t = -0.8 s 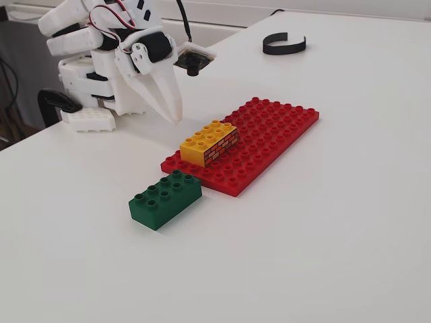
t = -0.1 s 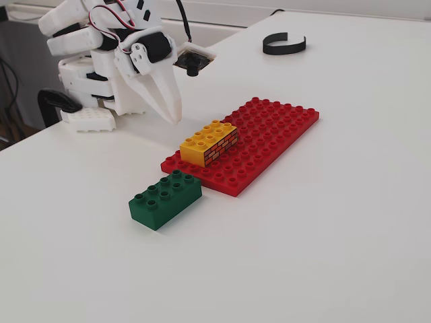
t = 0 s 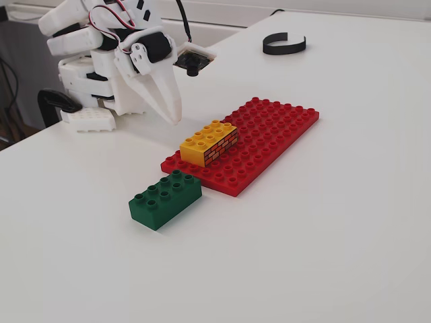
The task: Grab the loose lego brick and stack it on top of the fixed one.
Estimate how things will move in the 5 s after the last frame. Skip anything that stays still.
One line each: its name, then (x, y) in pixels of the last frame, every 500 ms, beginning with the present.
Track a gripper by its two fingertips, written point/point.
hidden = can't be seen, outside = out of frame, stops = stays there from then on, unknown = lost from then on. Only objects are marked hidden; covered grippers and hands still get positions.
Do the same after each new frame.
green lego brick: (165, 200) (165, 200) (165, 200) (165, 200) (165, 200) (176, 129) (187, 77) (200, 105) (204, 119) (209, 124) (220, 118)
white robot gripper: (174, 125)/(178, 122) (153, 96)/(158, 94) (110, 116)/(117, 115) (130, 144)/(141, 147) (153, 185)/(197, 207) (162, 120)/(202, 138) (173, 74)/(208, 89) (187, 99)/(218, 116) (191, 112)/(222, 129) (196, 116)/(227, 133) (206, 111)/(239, 127)

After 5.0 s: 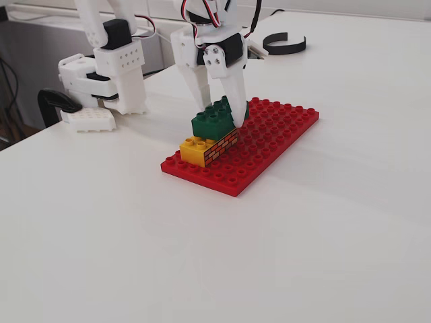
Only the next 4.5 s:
green lego brick: (220, 118) (213, 123) (207, 125) (207, 126) (195, 123) (202, 124) (206, 125) stops
white robot gripper: (206, 111)/(239, 127) (199, 115)/(231, 132) (193, 118)/(225, 135) (193, 118)/(226, 135) (182, 122)/(251, 139) (186, 118)/(255, 125) (189, 115)/(258, 116) outside outside (174, 124)/(179, 122)

